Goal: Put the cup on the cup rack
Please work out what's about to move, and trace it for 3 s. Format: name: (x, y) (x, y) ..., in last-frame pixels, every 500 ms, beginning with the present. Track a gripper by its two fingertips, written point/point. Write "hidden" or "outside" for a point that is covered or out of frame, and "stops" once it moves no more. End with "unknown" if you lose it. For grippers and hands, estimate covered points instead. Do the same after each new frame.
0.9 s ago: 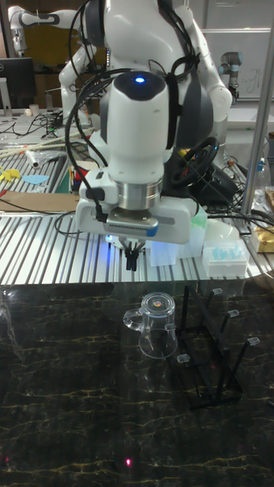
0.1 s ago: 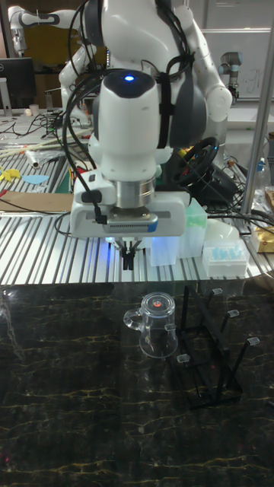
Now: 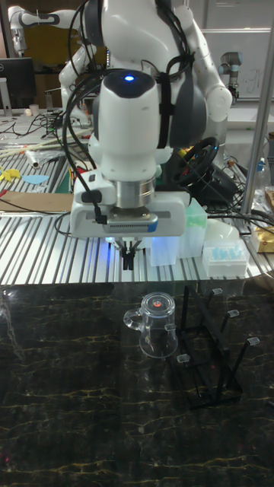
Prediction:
black two-finger gripper: (125, 269)/(131, 269) (122, 269)/(128, 269) (120, 268)/(126, 268) stops

